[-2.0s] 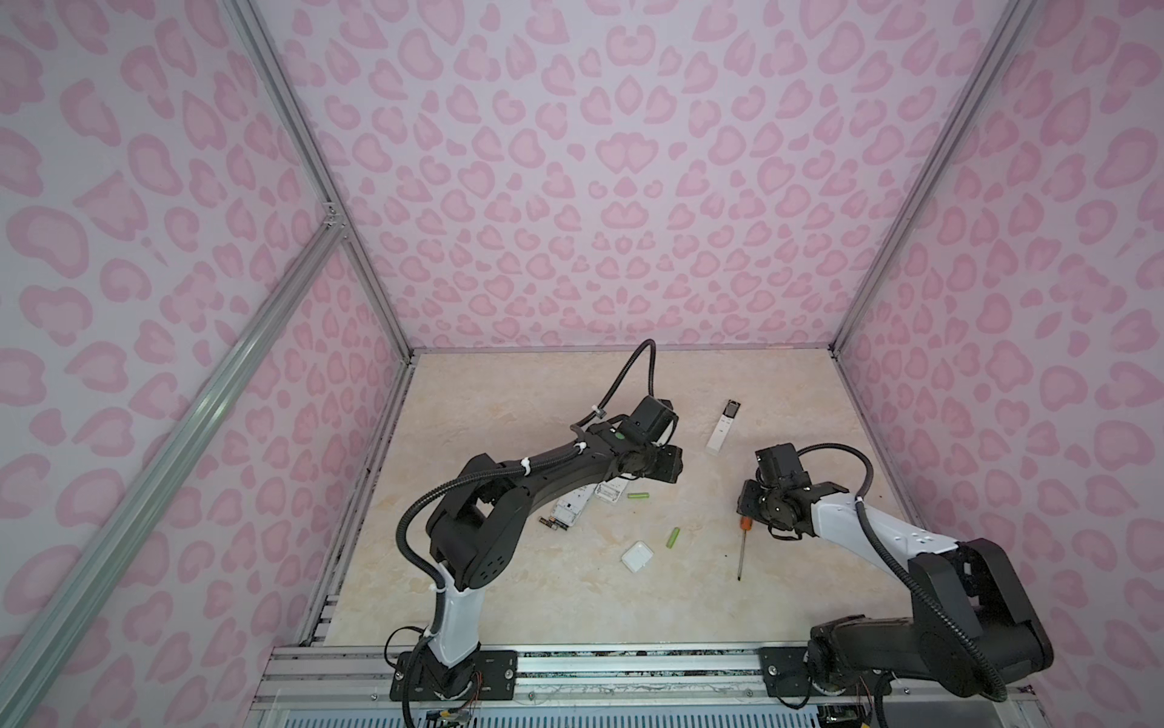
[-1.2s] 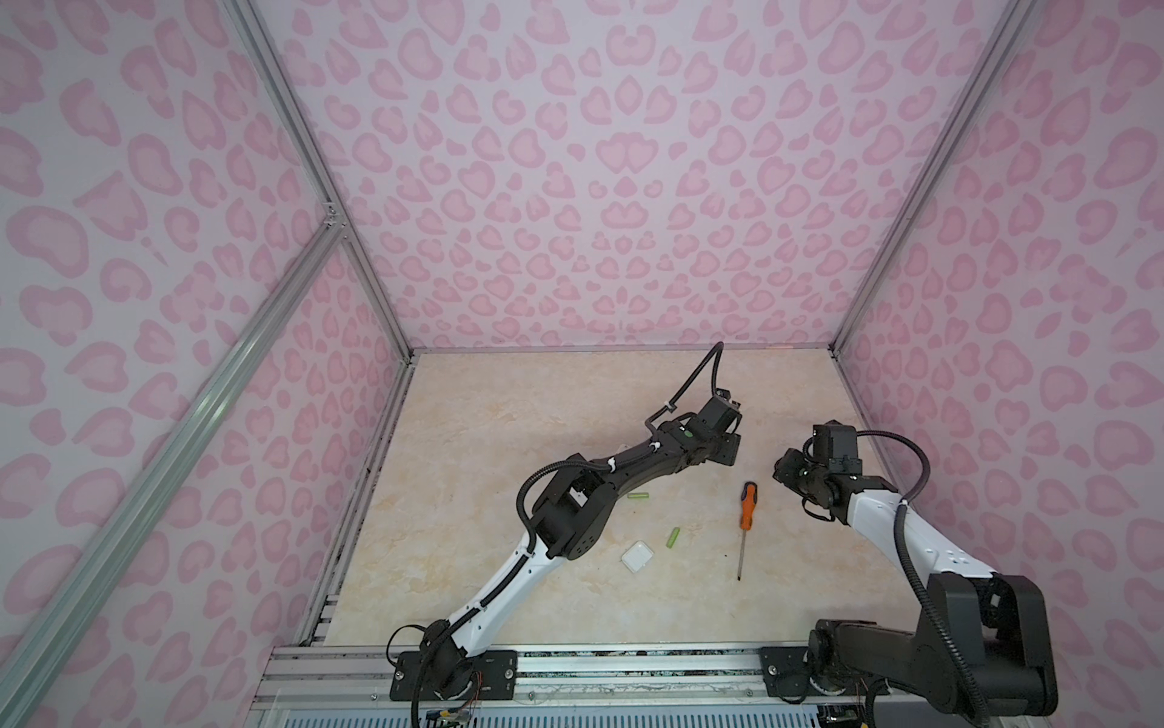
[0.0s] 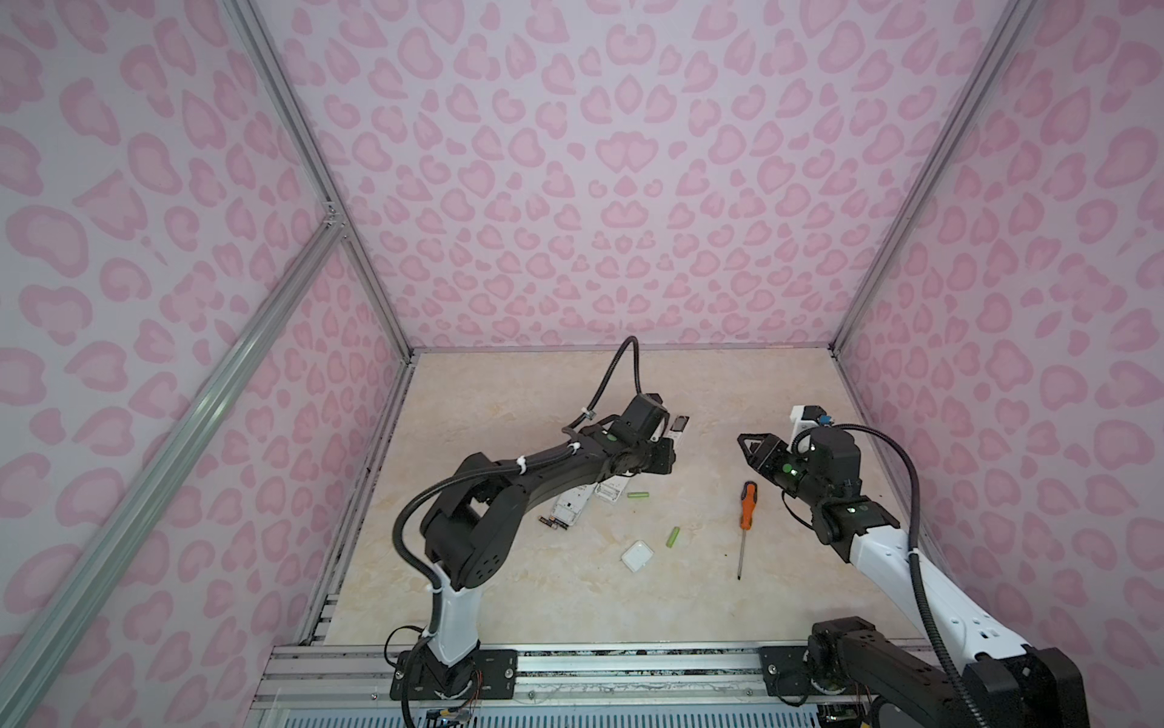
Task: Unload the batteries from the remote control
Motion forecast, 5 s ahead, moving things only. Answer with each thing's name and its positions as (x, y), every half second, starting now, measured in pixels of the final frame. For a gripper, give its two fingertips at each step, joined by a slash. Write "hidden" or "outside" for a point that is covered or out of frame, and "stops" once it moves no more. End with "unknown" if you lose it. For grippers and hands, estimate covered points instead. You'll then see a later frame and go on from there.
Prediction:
white remote control: (669, 439) (646, 443) (637, 444) (637, 439) (638, 437) (637, 446) (638, 448) (646, 451) (662, 448) (672, 448) (682, 448)
robot's left gripper: (663, 457)/(675, 458) (626, 466)/(636, 464) (626, 462)/(633, 460) (625, 459)/(631, 457) (623, 461)/(633, 456) (629, 453)/(639, 449) (633, 455)/(642, 451) (639, 459)/(645, 456) (665, 457)/(673, 453) (682, 450)/(689, 447) (682, 455)/(690, 452)
robot's right gripper: (739, 438)/(750, 446) (680, 426)/(692, 436) (647, 416)/(652, 426) (648, 409)/(648, 412) (646, 407)/(647, 411) (642, 413)/(646, 417) (640, 415)/(643, 420) (654, 417)/(661, 427) (715, 414)/(717, 416) (699, 413)/(700, 414) (694, 410)/(695, 411)

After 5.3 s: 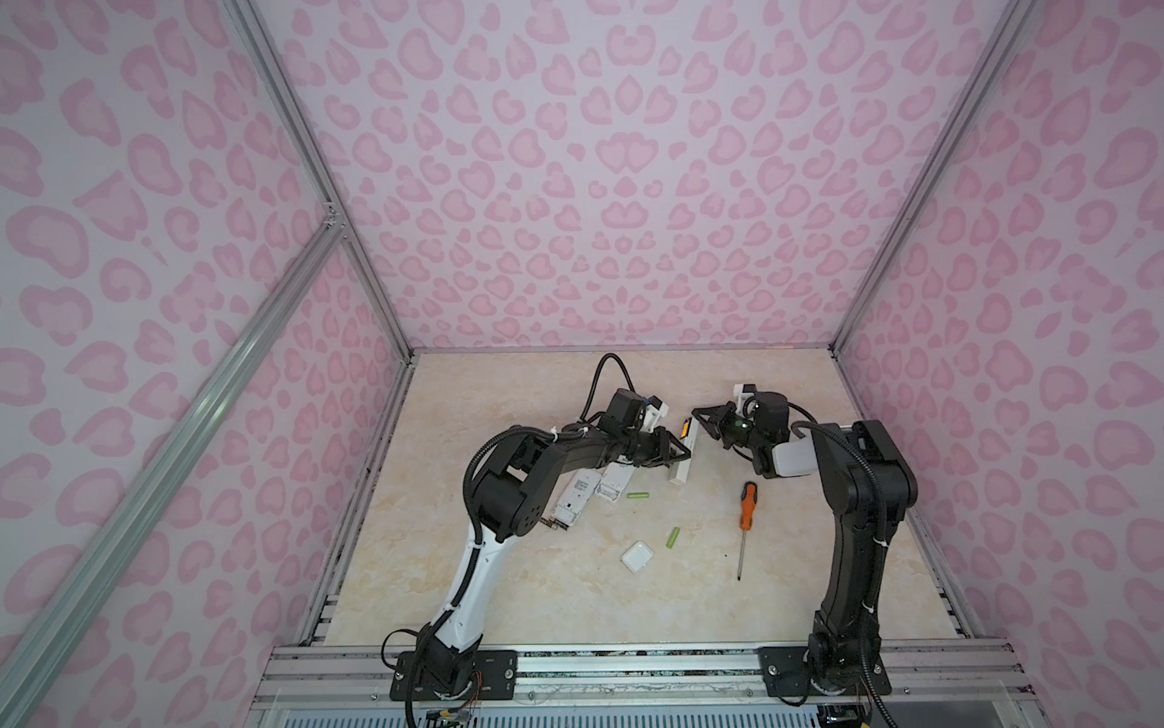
white remote control: (687, 448) (691, 440) (696, 422) (684, 424) (667, 407) (655, 393) (645, 396) (640, 397) (642, 396) (667, 398) (695, 445)
long white back cover: (689, 450) (693, 442) (699, 424) (710, 429) (715, 437) hidden hidden hidden hidden hidden (715, 437)
robot's left gripper: (684, 457)/(691, 454) (689, 446)/(696, 442) (697, 426)/(704, 423) (685, 433)/(691, 429) (665, 424)/(672, 422) (649, 388)/(655, 390) (641, 404)/(645, 408) (638, 404)/(642, 409) (640, 402)/(644, 407) (631, 401)/(645, 410) (593, 440)/(616, 444)
robot's right gripper: (692, 412)/(693, 412) (702, 407)/(702, 408) (695, 413)/(695, 413) (718, 393)/(720, 395) (726, 383)/(734, 387) (688, 417)/(697, 412) (645, 422)/(646, 409) (640, 432)/(637, 420) (630, 428)/(627, 421) (656, 413)/(655, 410) (686, 482)/(695, 483)

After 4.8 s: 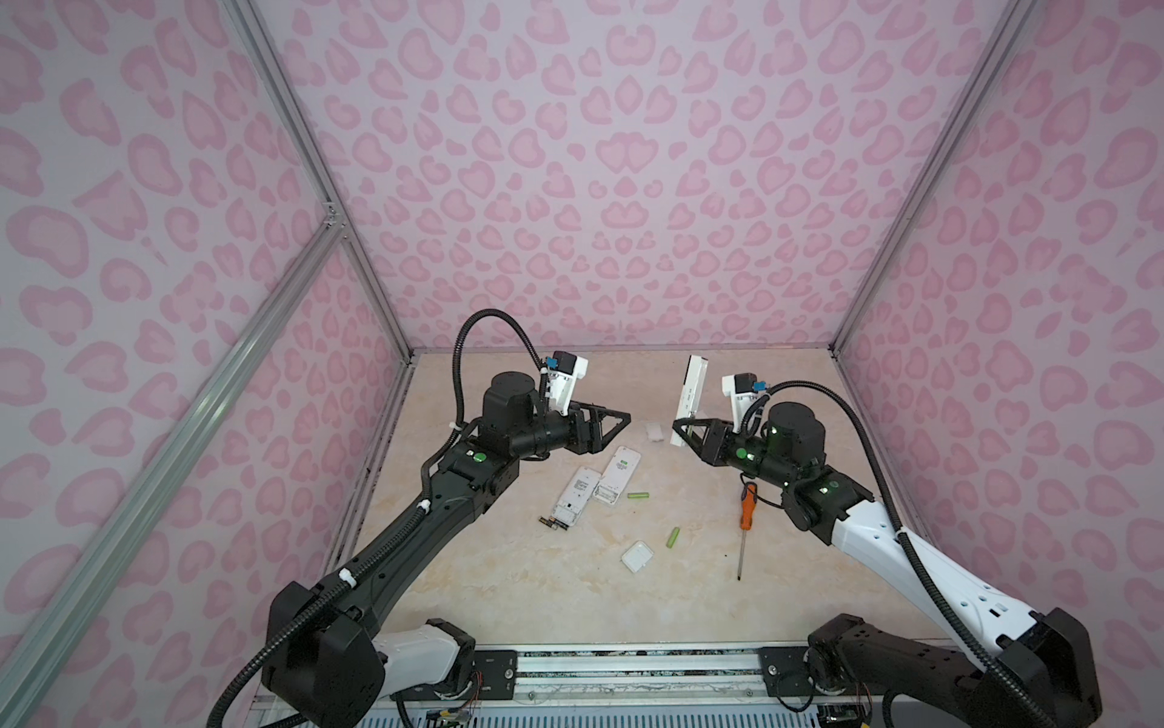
white remote control: (689, 400) (698, 468) hidden (686, 492) stops
orange-handled screwdriver: (744, 524) (744, 524) (744, 524) (744, 524) (744, 524) (737, 522) (724, 491) (700, 448) (681, 424) (667, 418) (661, 422)
robot's left gripper: (607, 412)/(629, 419) (576, 470)/(601, 474) (568, 472)/(594, 478) (581, 476)/(603, 483) (624, 500)/(645, 513) (625, 499)/(647, 511) (655, 497)/(676, 510) (663, 481)/(680, 493) (671, 475)/(680, 484) (664, 471)/(665, 472) (652, 470)/(654, 471)
robot's right gripper: (676, 425)/(682, 426) (691, 511)/(701, 510) (686, 517)/(697, 515) (692, 499)/(714, 494) (740, 510)/(765, 516) (729, 503)/(738, 505) (728, 480)/(731, 482) (694, 434)/(697, 434) (680, 408)/(680, 408) (680, 398)/(685, 395) (669, 407)/(685, 412)

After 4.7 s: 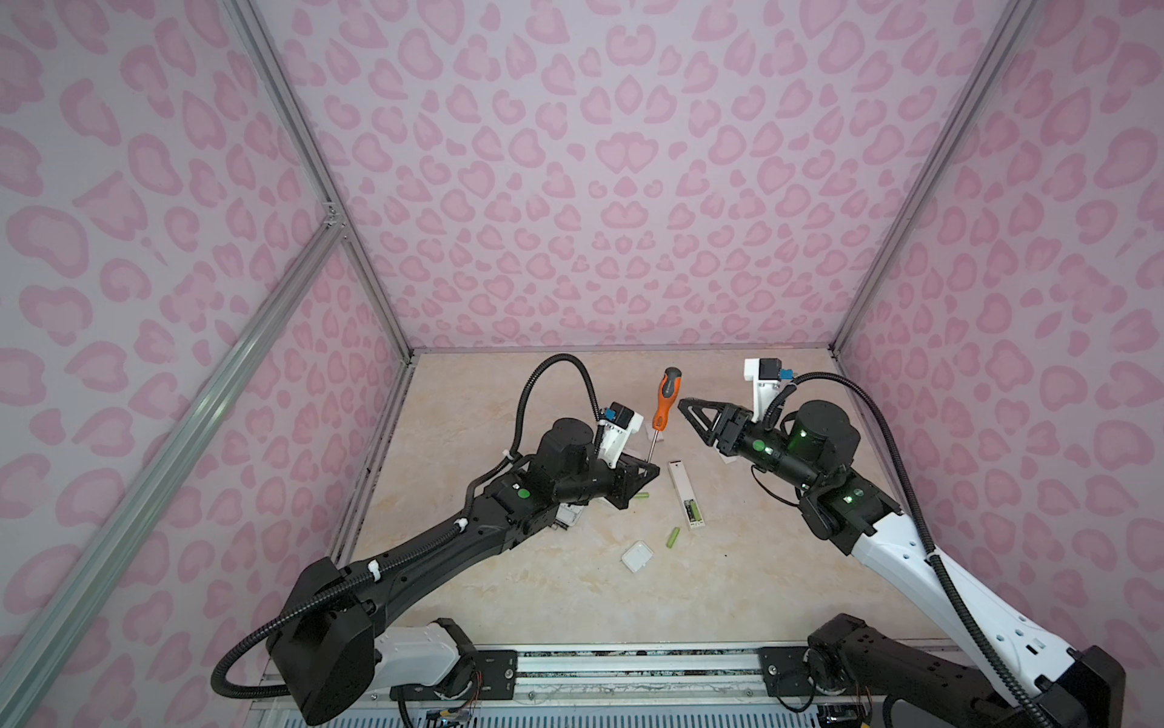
orange-handled screwdriver: (660, 417) (662, 426) (658, 433) (658, 435) (660, 436) (663, 434) (667, 430) (685, 440) (702, 451) stops
robot's left gripper: (657, 470)/(659, 471) (651, 473)/(652, 474) (630, 475)/(646, 489) (626, 469)/(640, 485) (644, 482)/(646, 485) (645, 481)/(646, 482) (640, 475)/(652, 486) (628, 483)/(645, 485) (660, 490)/(671, 486) (672, 491)/(683, 487) (675, 494)/(685, 490)
robot's right gripper: (679, 404)/(692, 406) (663, 407)/(680, 411) (654, 405)/(661, 408) (654, 409)/(660, 408) (654, 411)/(659, 410) (651, 418)/(661, 418) (658, 421)/(663, 421) (698, 442)/(707, 441) (697, 452)/(706, 449) stops

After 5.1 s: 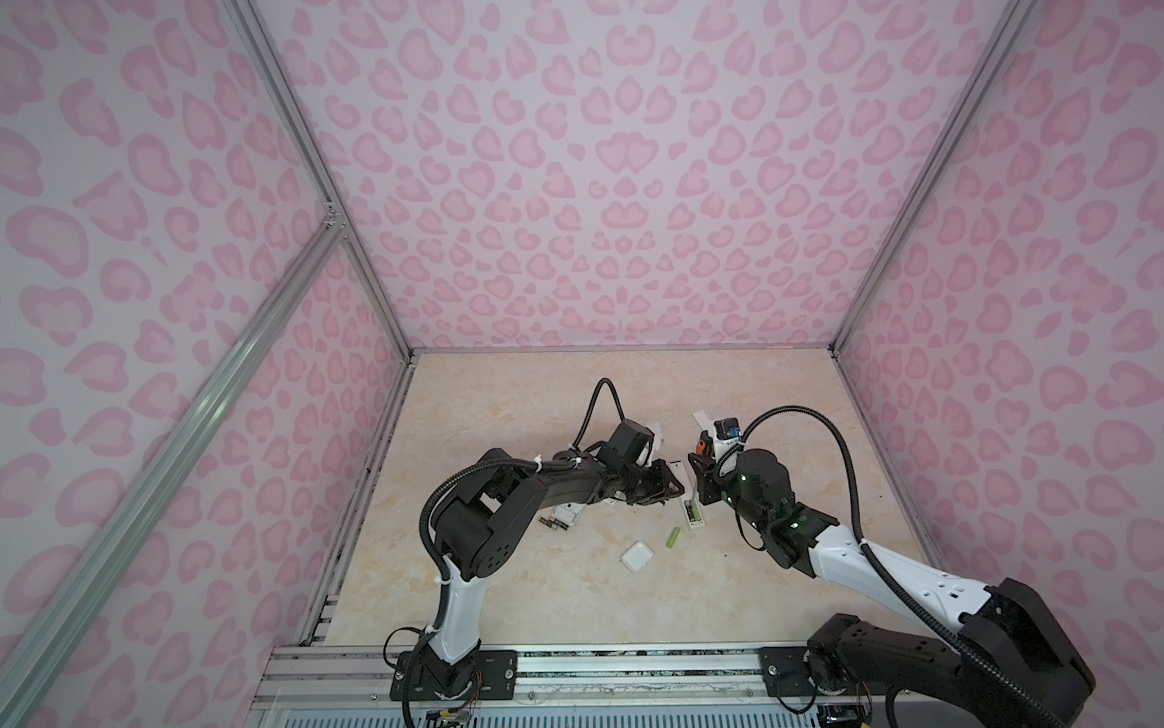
orange-handled screwdriver: (693, 450) (696, 455) (703, 469) (715, 471) (720, 471) stops
robot's right gripper: (691, 456)/(700, 453) (692, 460)/(701, 457) (695, 459)/(703, 457) (710, 459)/(718, 460) (713, 460)/(721, 461) (714, 461)/(721, 462) (720, 462)/(726, 464) stops

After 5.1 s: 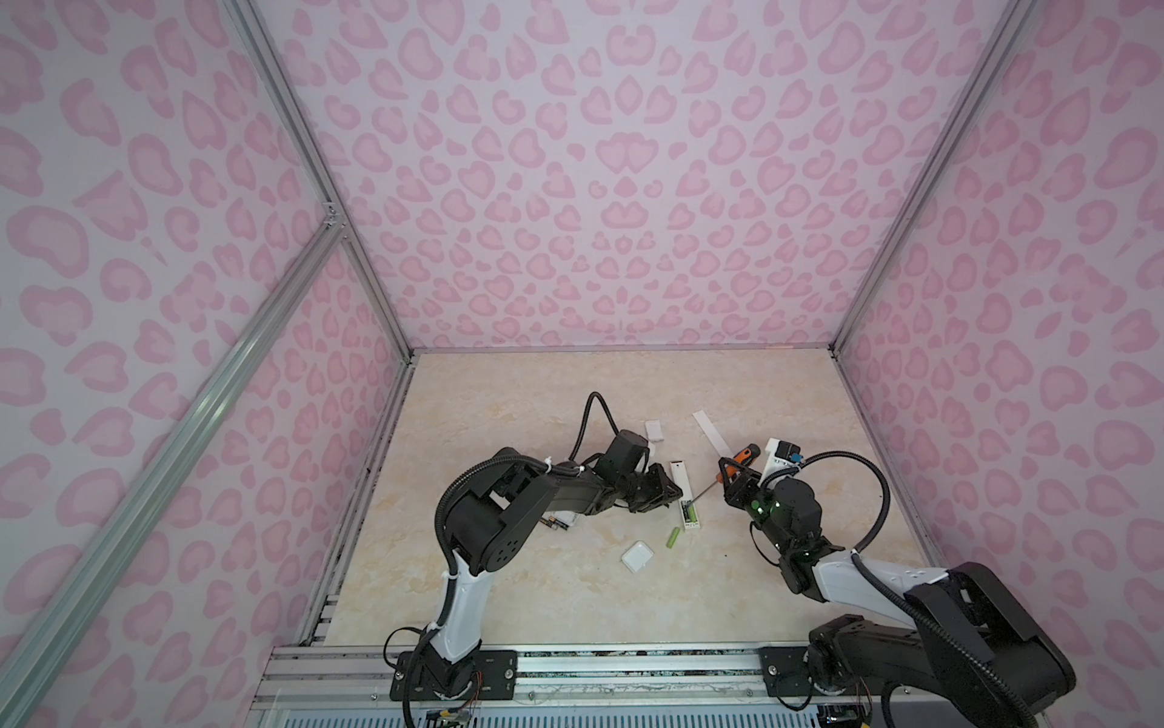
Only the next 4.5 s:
orange-handled screwdriver: (727, 471) (724, 469) (722, 467) (721, 467) (713, 469) (706, 465) stops
robot's left gripper: (677, 495)/(681, 493) (676, 495)/(681, 493) (674, 494)/(679, 492) (671, 490)/(680, 485) (662, 510)/(669, 506) (659, 509)/(664, 507) (650, 506)/(656, 503) (658, 498)/(667, 495) (663, 507)/(671, 505) (669, 512)/(672, 511)
robot's right gripper: (722, 461)/(728, 464) (721, 459)/(727, 461) (719, 457)/(725, 459) (718, 455)/(725, 456) (706, 458)/(713, 459) (698, 449)/(705, 450) stops

